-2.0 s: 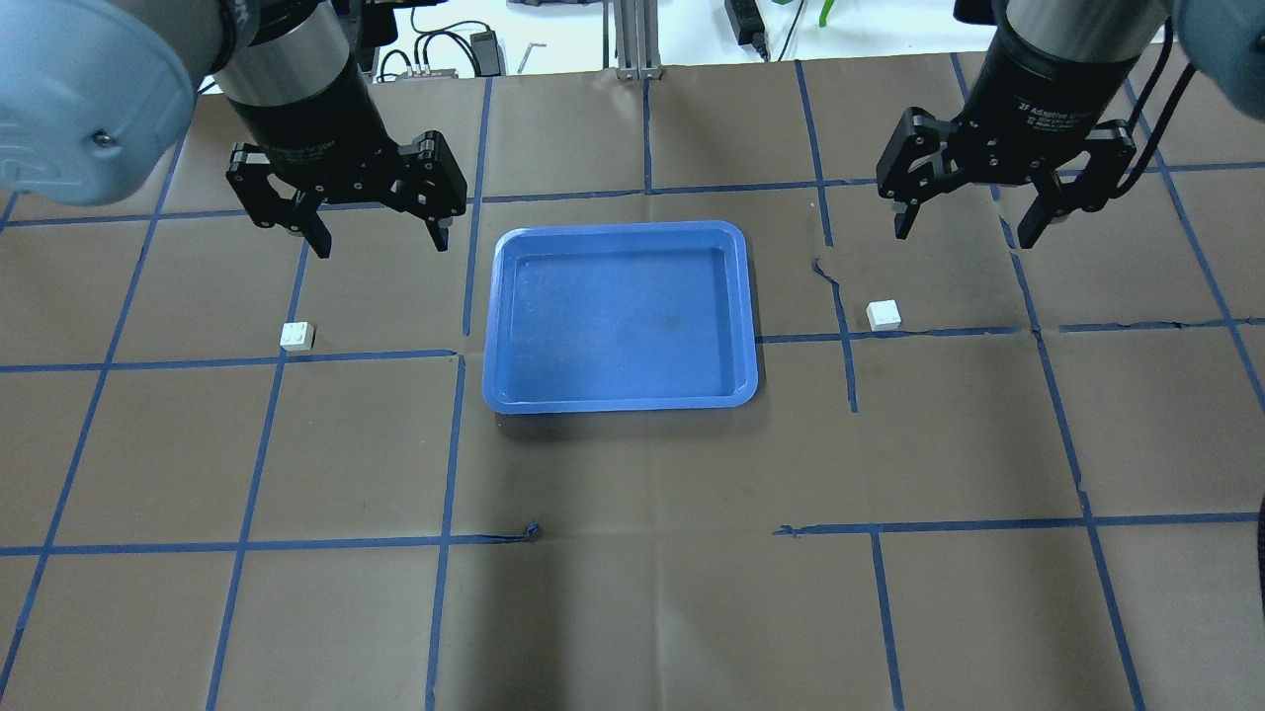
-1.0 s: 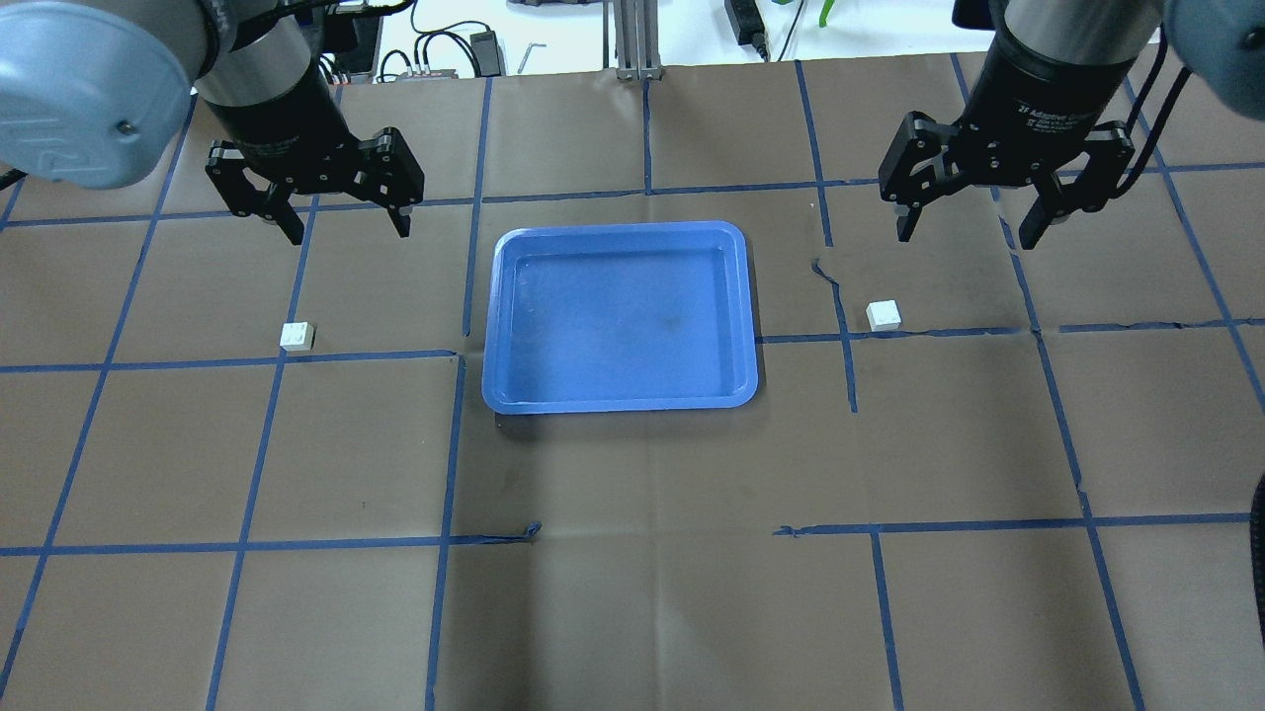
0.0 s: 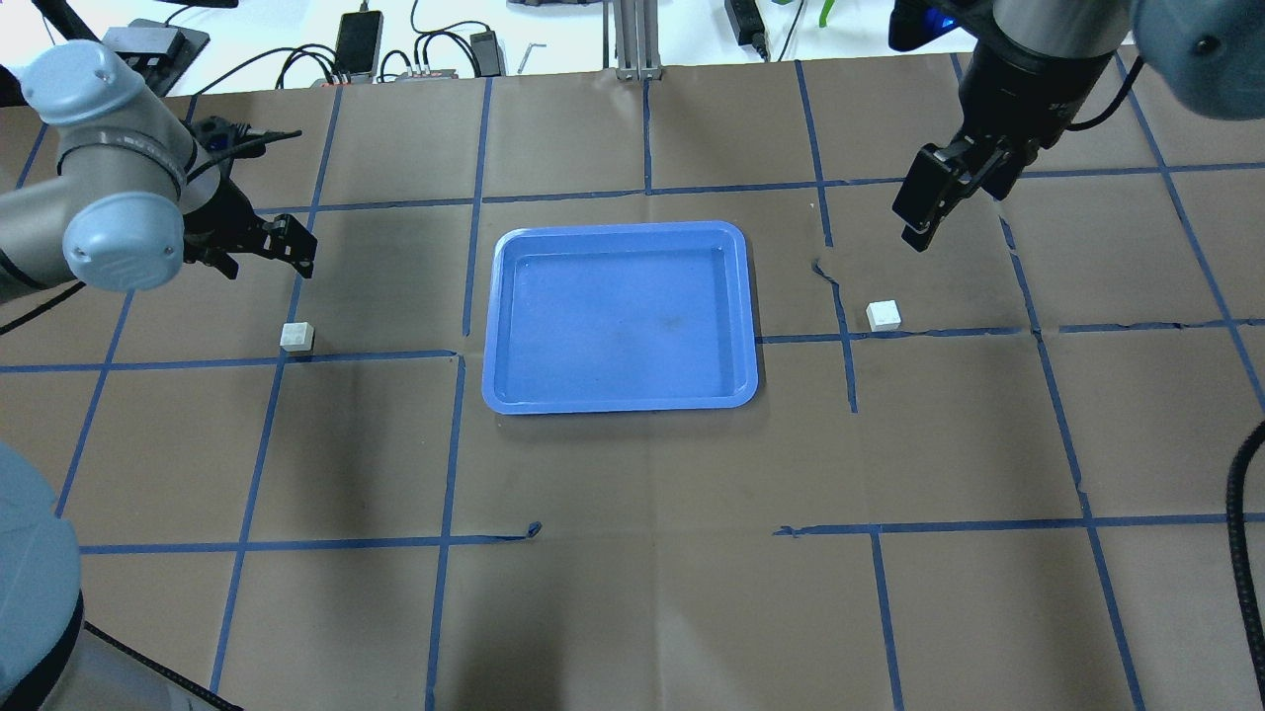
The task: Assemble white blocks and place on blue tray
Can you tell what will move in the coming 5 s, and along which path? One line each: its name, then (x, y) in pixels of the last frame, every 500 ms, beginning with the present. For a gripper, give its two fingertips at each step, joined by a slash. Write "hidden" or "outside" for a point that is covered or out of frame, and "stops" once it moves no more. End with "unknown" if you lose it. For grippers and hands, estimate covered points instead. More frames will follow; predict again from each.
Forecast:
white block: (297, 338) (297, 338) (297, 338) (297, 338) (287, 330) (364, 306) (510, 313) (589, 319) (613, 316) (623, 321) (625, 334)
robot's left gripper: (240, 274)/(308, 271) (265, 316)/(328, 315) (275, 337)/(333, 335) (282, 343)/(331, 341) (285, 336)/(309, 336) (362, 304)/(386, 308) (511, 311)/(533, 324) (588, 313)/(600, 334) (612, 300)/(613, 324) (622, 314)/(620, 337) (625, 324)/(623, 348)
robot's right gripper: (917, 243)/(989, 197) (999, 233)/(1010, 162) (1012, 233)/(997, 163) (955, 276)/(943, 208) (932, 314)/(913, 249) (917, 335)/(897, 274) (910, 346)/(890, 287) (902, 341)/(884, 283) (893, 333)/(880, 288) stops

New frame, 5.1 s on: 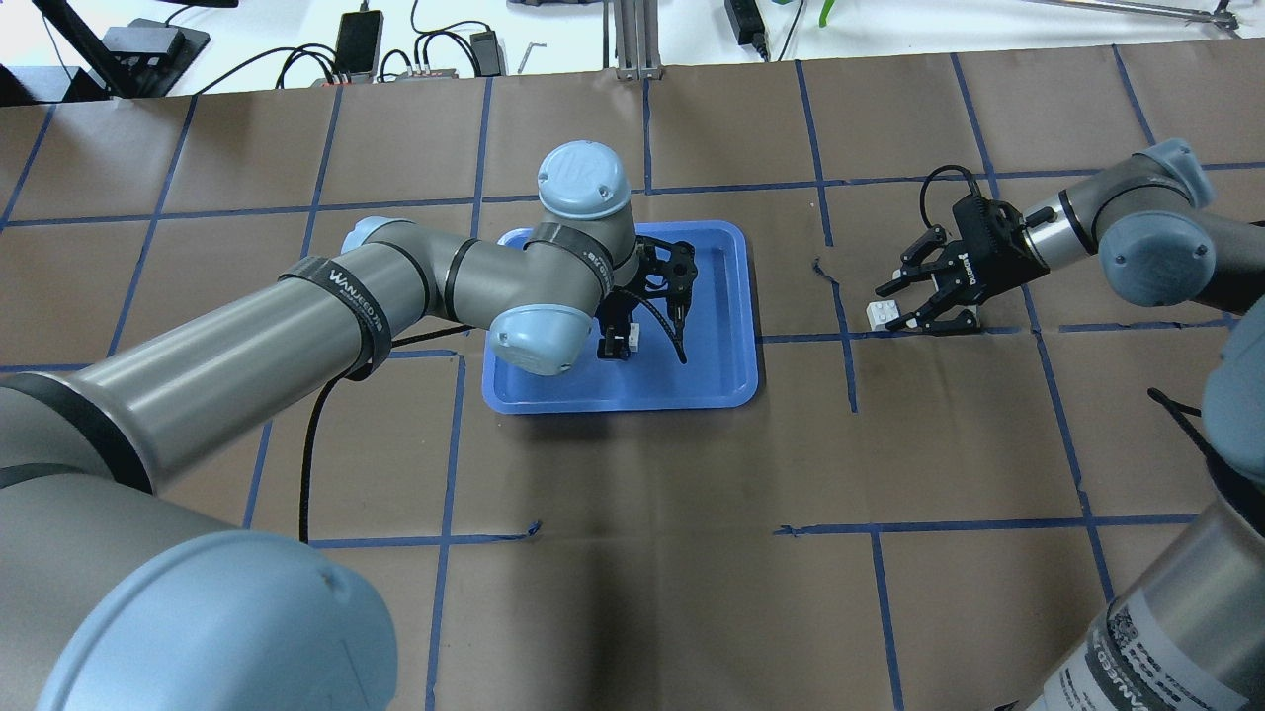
white block: (883, 314) (882, 308) (882, 285) (839, 263) (749, 257) (701, 286) (666, 312) (657, 327) (654, 331) stops
robot's left gripper: (625, 322)/(623, 349) (613, 289)/(608, 350) (522, 253)/(525, 320) (388, 236)/(423, 305) (343, 233)/(430, 262) (341, 232)/(439, 231) stops
robot's right gripper: (890, 328)/(880, 292) (887, 318)/(881, 296) (885, 296)/(880, 272) (845, 275)/(842, 251) (751, 268)/(751, 243) (679, 291)/(682, 267) (666, 325)/(669, 301) (657, 337)/(660, 314) (651, 345)/(653, 321) stops

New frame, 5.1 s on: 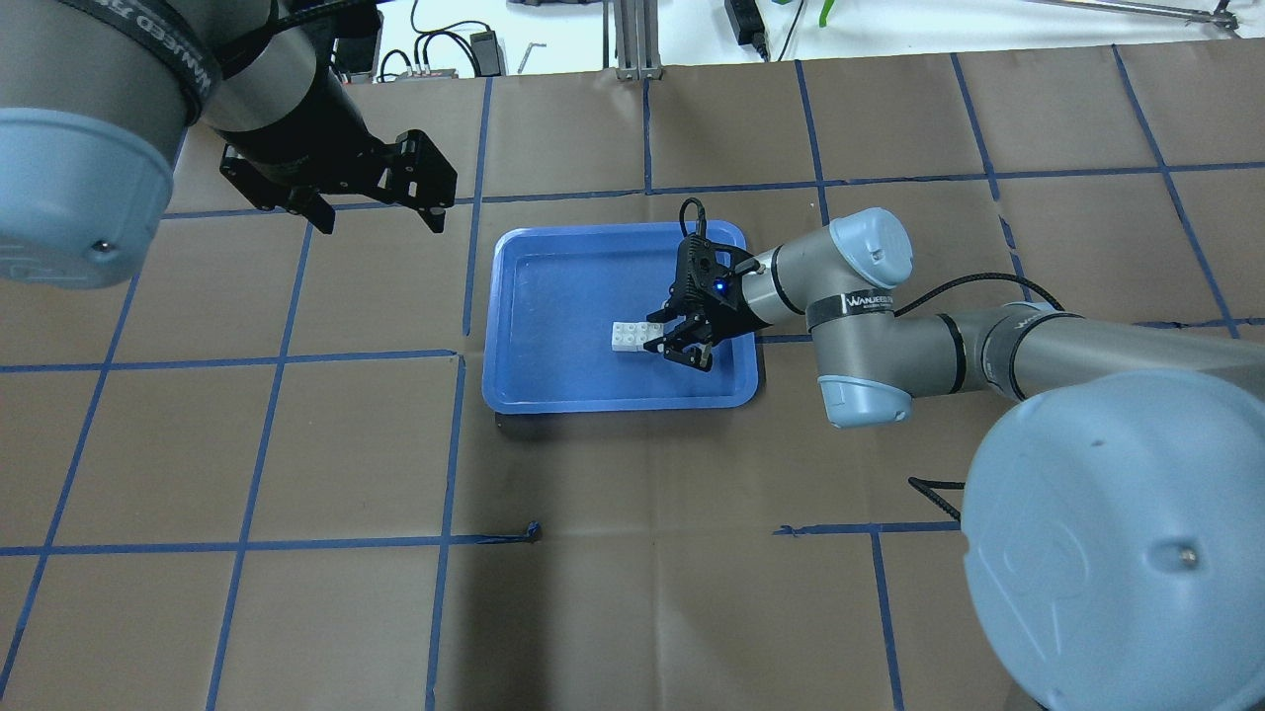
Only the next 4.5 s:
robot's left gripper: (338, 225)/(436, 222) (338, 226)/(437, 223) (338, 226)/(437, 223) (338, 227)/(437, 223) (338, 227)/(437, 223) (336, 226)/(435, 223) (321, 235)/(423, 233) (314, 236)/(417, 233) stops
robot's right gripper: (650, 346)/(652, 323) (650, 347)/(652, 324) (649, 348)/(652, 322) (649, 350)/(652, 319) (650, 323)/(660, 273) (679, 255)/(701, 199) (749, 204)/(794, 157) (801, 198)/(875, 164) (877, 191)/(979, 175) (912, 203)/(1029, 201)

